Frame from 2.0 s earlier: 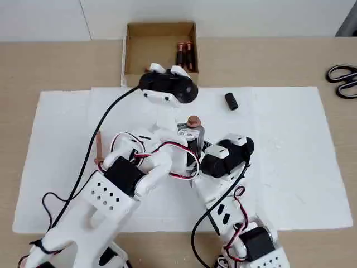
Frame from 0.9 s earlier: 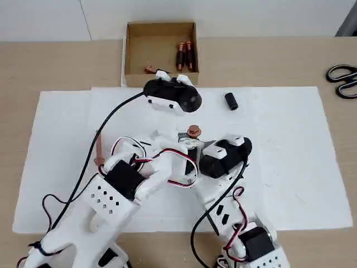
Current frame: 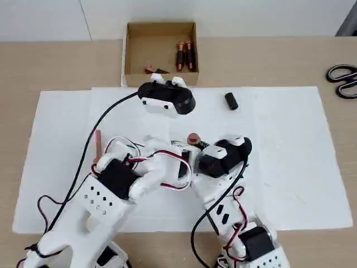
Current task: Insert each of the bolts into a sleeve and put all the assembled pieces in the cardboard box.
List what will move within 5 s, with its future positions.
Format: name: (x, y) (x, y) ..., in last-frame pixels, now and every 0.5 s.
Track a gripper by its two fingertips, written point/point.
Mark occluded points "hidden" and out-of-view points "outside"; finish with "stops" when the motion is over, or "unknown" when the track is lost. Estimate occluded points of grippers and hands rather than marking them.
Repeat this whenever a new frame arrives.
copper bolt: (193, 148) (197, 147) (200, 146) hidden hidden hidden hidden hidden (168, 61) stops
black sleeve: (195, 149) (198, 148) (200, 147) hidden hidden hidden hidden hidden (168, 63) stops
left gripper: (182, 143)/(201, 154) (133, 139)/(153, 141) (94, 138)/(116, 134) (94, 150)/(117, 150) (94, 150)/(117, 151) (95, 152)/(118, 154) stops
right gripper: (187, 150)/(200, 144) (190, 148)/(204, 143) (197, 141)/(211, 136) (207, 104)/(221, 99) (188, 45)/(201, 41) (168, 52)/(180, 48) (163, 56)/(177, 50) (169, 49)/(185, 43) (197, 34)/(215, 30) (224, 35)/(248, 33) (250, 74)/(275, 74)

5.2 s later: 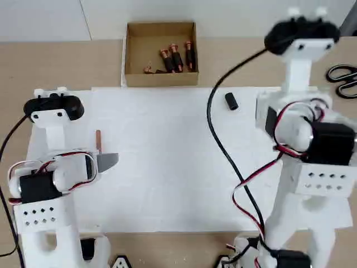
black sleeve: (231, 101) (231, 101) (231, 101) hidden hidden hidden hidden hidden (227, 107) (223, 114) (219, 131)
right gripper: (263, 97)/(287, 98) (253, 108)/(276, 109) (244, 117)/(265, 117) (237, 113)/(258, 112) (230, 110)/(251, 108) (224, 107)/(245, 104) (224, 106)/(242, 102) (225, 105)/(239, 101) (223, 108)/(235, 104) (217, 118)/(230, 113) (212, 135)/(226, 129)

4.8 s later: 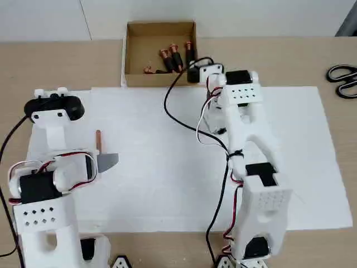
black sleeve: (220, 127) (218, 138) (219, 142) (224, 137) (229, 129) (234, 121) (240, 119) (245, 118) stops
left gripper: (95, 152)/(118, 154) (95, 152)/(118, 154) (95, 152)/(118, 154) (95, 150)/(118, 152) (94, 148)/(118, 150) (93, 146)/(117, 147) (92, 150)/(115, 151) (91, 155)/(113, 156) (90, 157)/(106, 157) (89, 158)/(99, 159) (89, 160)/(95, 161)
right gripper: (215, 131)/(227, 126) (209, 140)/(224, 134) (210, 142)/(225, 137) (215, 137)/(230, 133) (221, 130)/(235, 126) (227, 123)/(240, 119) (233, 121)/(246, 118) (239, 121)/(252, 118) stops

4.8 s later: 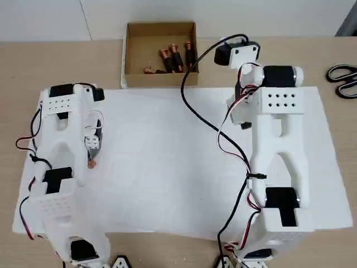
copper bolt: (93, 150) (94, 151) (95, 152) (110, 132) (125, 118) (138, 131) stops
left gripper: (88, 159)/(94, 160) (89, 162)/(97, 164) (90, 162)/(98, 164) (99, 137)/(104, 141) (110, 119)/(112, 126) (123, 128)/(123, 135) (122, 121)/(124, 130) (117, 104)/(125, 112) (116, 110)/(121, 117) (121, 117)/(123, 127) (126, 124)/(126, 137)

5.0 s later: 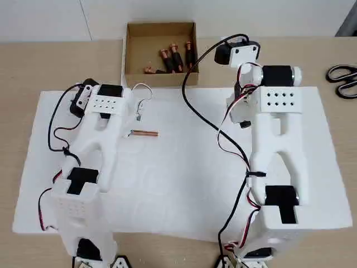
copper bolt: (139, 133) (139, 133) (139, 133) (137, 126) (133, 115) (127, 99) (123, 86) (134, 85) (145, 88) (150, 95) (150, 85)
black sleeve: (244, 119) (244, 119) (244, 119) (244, 119) (244, 119) hidden hidden hidden hidden (210, 138) (198, 146)
left gripper: (126, 124)/(126, 137) (127, 126)/(126, 137) (129, 129)/(127, 137) (127, 121)/(129, 125) (125, 107)/(131, 105) (120, 90)/(128, 88) (117, 76)/(126, 75) (127, 72)/(137, 71) (138, 73)/(149, 72) (143, 77)/(155, 76) (140, 70)/(153, 67)
right gripper: (238, 122)/(251, 118) (238, 122)/(251, 118) (238, 122)/(251, 118) (238, 122)/(251, 118) (238, 122)/(251, 118) (233, 114)/(247, 110) (224, 108)/(240, 103) (207, 117)/(222, 111) (201, 128)/(215, 124) (201, 137)/(216, 134) (190, 146)/(205, 142)

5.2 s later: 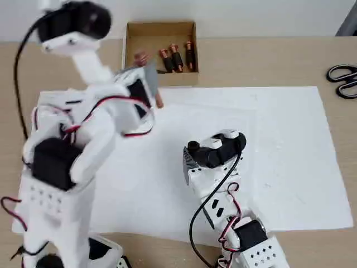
copper bolt: (151, 81) (164, 96) (179, 110) (183, 116) (181, 119) (179, 121) (181, 125) (182, 128) (181, 129) (182, 133) (182, 141)
black sleeve: (194, 150) (194, 150) (190, 151) (184, 154) (186, 152) (188, 151) (186, 153) (184, 154) (184, 154) (184, 154) hidden
left gripper: (138, 68)/(152, 63) (154, 85)/(167, 82) (173, 100)/(184, 99) (178, 105)/(189, 105) (176, 109)/(187, 109) (173, 111)/(184, 110) (176, 116)/(187, 116) (177, 119)/(188, 119) (175, 120)/(186, 121) (176, 124)/(187, 125) (177, 133)/(188, 134)
right gripper: (186, 149)/(201, 145) (186, 149)/(201, 145) (182, 151)/(197, 147) (176, 155)/(190, 149) (178, 154)/(192, 148) (181, 152)/(195, 147) (179, 154)/(193, 148) (177, 155)/(191, 149) stops

